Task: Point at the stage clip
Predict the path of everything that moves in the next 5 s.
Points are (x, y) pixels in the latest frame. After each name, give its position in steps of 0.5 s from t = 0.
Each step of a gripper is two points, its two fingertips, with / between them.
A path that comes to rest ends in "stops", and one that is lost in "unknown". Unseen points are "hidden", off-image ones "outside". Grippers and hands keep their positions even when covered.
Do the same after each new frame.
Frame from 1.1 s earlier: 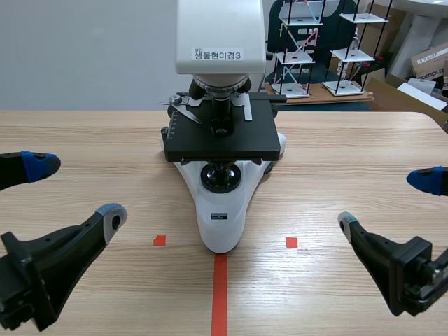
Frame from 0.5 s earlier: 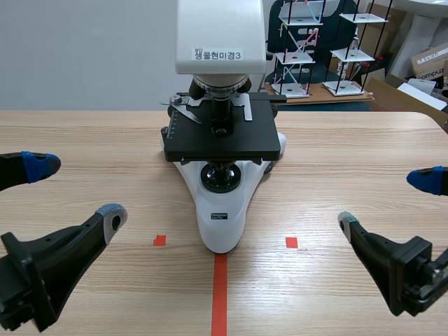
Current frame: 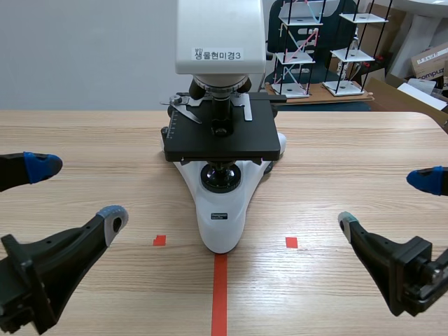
robot's left gripper: (62, 171)/(119, 215) (62, 171)/(118, 215) (104, 167)/(117, 178) (138, 135)/(138, 135) (161, 102)/(161, 102) (166, 110)/(166, 110) stops

